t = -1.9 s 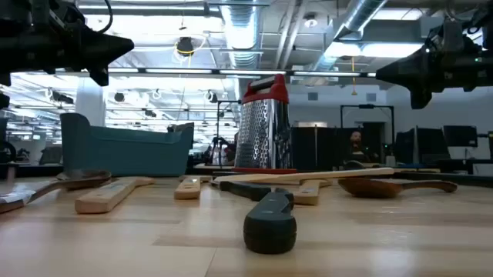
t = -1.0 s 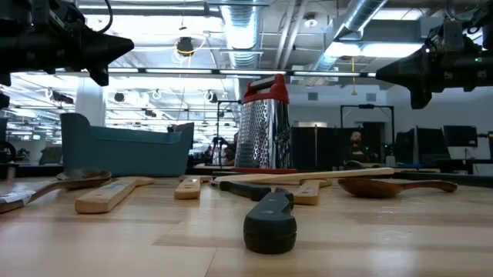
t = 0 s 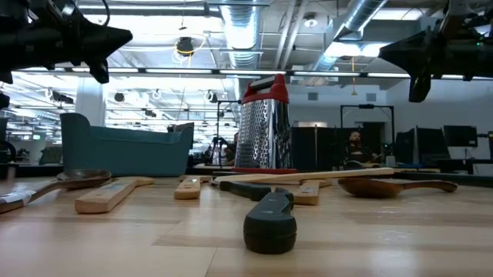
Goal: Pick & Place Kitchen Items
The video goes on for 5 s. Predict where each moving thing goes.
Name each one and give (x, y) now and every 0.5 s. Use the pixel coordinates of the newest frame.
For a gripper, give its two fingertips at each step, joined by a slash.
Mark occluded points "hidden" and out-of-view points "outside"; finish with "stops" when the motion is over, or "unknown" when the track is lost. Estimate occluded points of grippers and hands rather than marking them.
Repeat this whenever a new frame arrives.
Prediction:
dark wooden spoon: (55, 187) (55, 187) (55, 187) (55, 187) (55, 187) (55, 187) (55, 187) (56, 187) (57, 188) (80, 176) (124, 119)
light wooden spoon: (112, 193) (112, 193) (112, 193) (112, 193) (112, 193) (112, 193) (112, 193) (112, 193) (112, 193) (119, 193) (123, 193)
robot's left gripper: (131, 35)/(131, 35) outside outside (170, 59)/(148, 37) (138, 79)/(97, 69) (105, 136)/(56, 128) (93, 166)/(44, 162) (80, 191)/(33, 188) (68, 190)/(53, 190) (67, 188)/(64, 188) (120, 121)/(119, 121)
robot's right gripper: (378, 51)/(378, 54) (378, 52)/(377, 56) (378, 53)/(377, 56) (377, 59)/(376, 62) (376, 67)/(375, 70) (375, 71)/(375, 74) stops

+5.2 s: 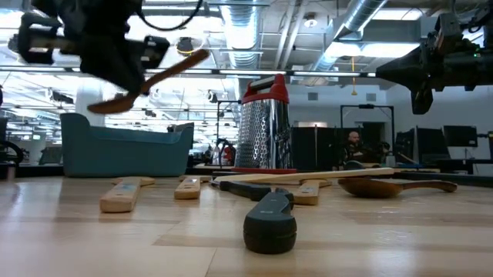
dark wooden spoon: (146, 85) (136, 5) hidden hidden (146, 43) (149, 93) (144, 111) (140, 129) hidden hidden hidden
robot's left gripper: (143, 90)/(142, 90) outside outside outside (161, 36)/(162, 36) (151, 106)/(152, 106) (151, 114)/(152, 114) (133, 134)/(134, 134) (128, 154)/(128, 154) (127, 162)/(128, 162) (127, 162)/(129, 162)

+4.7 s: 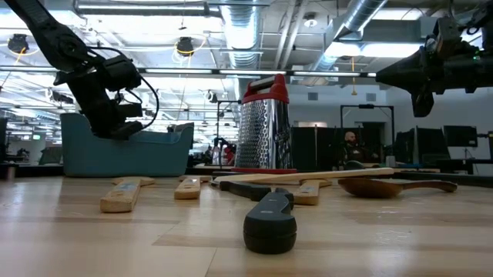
flat wooden spatula: (304, 175) (304, 175) (304, 175) (304, 175) (304, 175) (304, 175) (304, 175) (304, 175) (306, 176) (317, 160) (338, 115)
robot's left gripper: (128, 162)/(128, 162) (127, 161)/(129, 162) (148, 138)/(153, 136) (172, 55)/(168, 45) (196, 69)/(188, 60) (208, 25)/(200, 12) outside outside stops
robot's right gripper: (375, 76)/(375, 79) (375, 76)/(375, 79) (375, 76)/(375, 79) (375, 76)/(375, 79) (375, 76)/(375, 79) (374, 59)/(374, 63) (333, 82)/(336, 91) (326, 140)/(326, 144) (338, 183)/(337, 181) (340, 180)/(340, 180) (314, 73)/(314, 77)

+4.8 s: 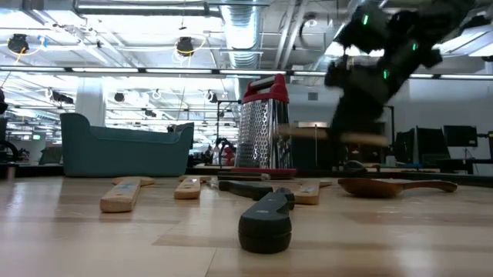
flat wooden spatula: (331, 135) (349, 85) (366, 34) (363, 3) (330, 4) (296, 5) (275, 8) (267, 10) (266, 10) (266, 10) hidden
robot's right gripper: (322, 135)/(323, 137) outside outside outside outside outside outside outside outside outside outside

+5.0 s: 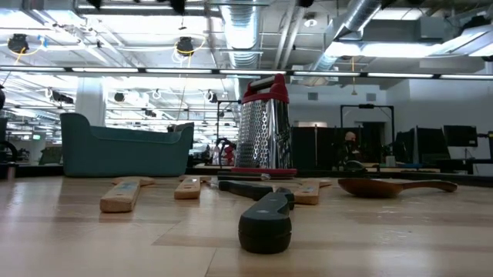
robot's left gripper: outside (134, 9)/(126, 3) (42, 35)/(29, 26) outside outside outside outside outside outside outside outside
robot's right gripper: outside outside outside outside outside outside outside/(277, 7) stops

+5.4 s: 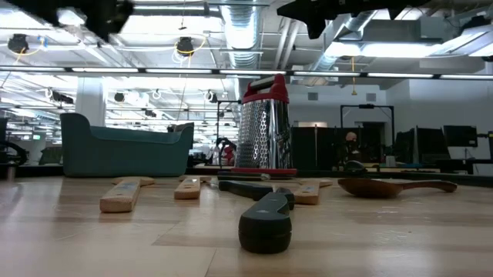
light wooden spoon: (124, 193) (124, 193) (124, 193) (128, 190) (139, 181) (149, 172) (160, 109) (171, 32) (178, 13) (185, 9) (191, 4)
robot's left gripper: (114, 43)/(75, 30) (168, 92)/(138, 88) (157, 136)/(118, 134) (147, 180)/(103, 179) (144, 192)/(120, 193) (144, 184)/(133, 185) (183, 92)/(176, 92) outside outside outside outside
robot's right gripper: outside/(278, 10) outside/(278, 10) outside/(278, 11) outside/(278, 13) outside/(279, 14) outside/(279, 14) outside/(278, 13) outside/(277, 7) outside outside outside

